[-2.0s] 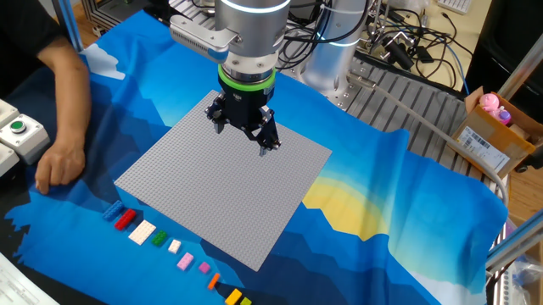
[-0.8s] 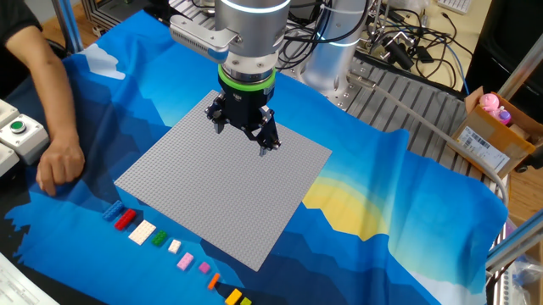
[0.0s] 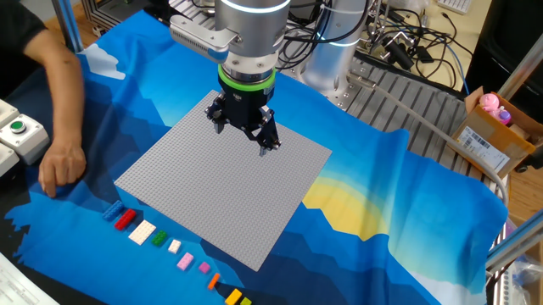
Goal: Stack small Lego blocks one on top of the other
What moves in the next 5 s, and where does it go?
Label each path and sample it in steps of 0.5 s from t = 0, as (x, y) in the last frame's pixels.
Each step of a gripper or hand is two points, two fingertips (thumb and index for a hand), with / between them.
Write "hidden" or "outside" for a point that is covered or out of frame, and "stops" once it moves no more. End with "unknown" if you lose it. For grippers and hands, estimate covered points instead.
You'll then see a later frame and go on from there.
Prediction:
gripper: (262, 154)/(221, 133) (264, 152)/(236, 137) (261, 150)/(253, 145) (252, 152)/(252, 152) (207, 176)/(207, 176) (177, 188)/(177, 188) (178, 183)/(178, 183) (178, 183)/(178, 183) (176, 185)/(176, 185) (148, 199)/(142, 194) (132, 201)/(124, 197)

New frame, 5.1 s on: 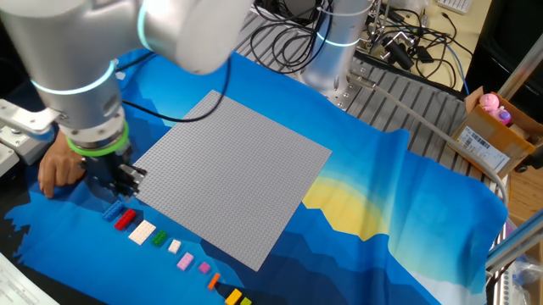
human hand: (42, 187)/(49, 197) (41, 187)/(49, 197) (41, 187)/(48, 197) (40, 187)/(48, 198) (39, 187)/(47, 197) (39, 187)/(47, 197) (36, 182)/(44, 192) (21, 158)/(29, 164) (23, 182)/(31, 185) stops
gripper: (129, 199)/(120, 196) (124, 195)/(118, 193) (119, 197)/(119, 197) (120, 196)/(115, 192) (110, 202)/(103, 197) (107, 200)/(100, 196) (107, 200)/(101, 196) (110, 200)/(101, 193) (112, 205)/(99, 195) (114, 213)/(101, 203) (112, 213)/(105, 209)

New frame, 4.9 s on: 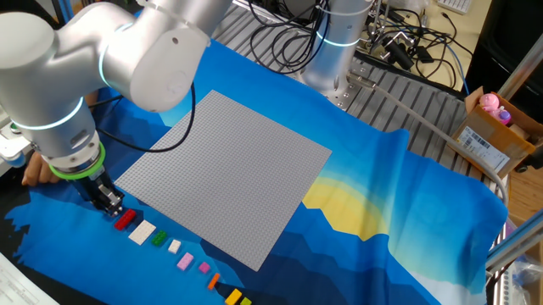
blue Lego brick: (113, 211) (113, 211) (113, 211) (118, 208) (137, 197) (159, 191) (165, 190) (167, 192) stops
human hand: (23, 183)/(31, 186) (23, 183)/(31, 186) (23, 183)/(31, 186) (23, 183)/(32, 186) (24, 183)/(32, 186) (25, 183)/(33, 186) (49, 177)/(68, 186) (68, 188)/(112, 187) stops
gripper: (113, 214)/(106, 209) (116, 216)/(104, 207) (114, 215)/(106, 209) (117, 211)/(113, 208) (139, 201)/(135, 198) (160, 194)/(156, 191) (168, 192)/(164, 189) (168, 195)/(164, 192) stops

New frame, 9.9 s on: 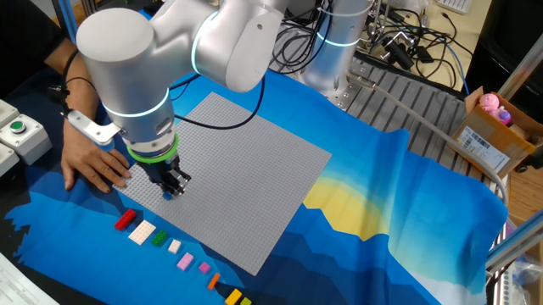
gripper: (174, 196)/(168, 192) (178, 196)/(166, 187) (176, 191)/(169, 185) (170, 186)/(170, 186) (171, 185)/(171, 185) (169, 185)/(169, 185) (168, 189)/(168, 189) (173, 187)/(173, 187) (173, 191)/(173, 191) (167, 193)/(167, 193) (148, 204)/(145, 201)

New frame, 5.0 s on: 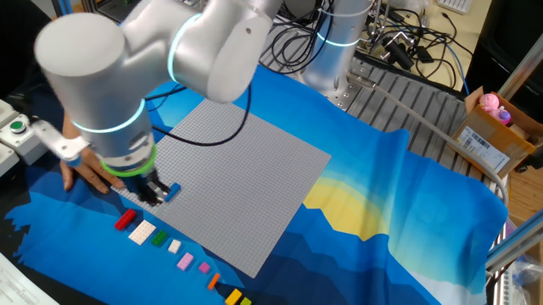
red Lego brick: (125, 219) (125, 220) (125, 220) (179, 229) (214, 235) (221, 239) stops
human hand: (67, 189)/(108, 192) (100, 202)/(124, 205) (127, 213)/(137, 216) (178, 221)/(188, 226) (210, 220)/(220, 226) (216, 191)/(227, 198) outside (103, 180)/(112, 175) (104, 180)/(115, 181) stops
gripper: (148, 204)/(145, 201) (133, 220)/(120, 210) (133, 219)/(120, 209) (134, 219)/(121, 209) (151, 215)/(138, 204) (170, 208)/(158, 197) (173, 202)/(167, 196) (176, 204)/(163, 195) (176, 204)/(161, 196) (187, 210)/(175, 200) (208, 223)/(197, 211)

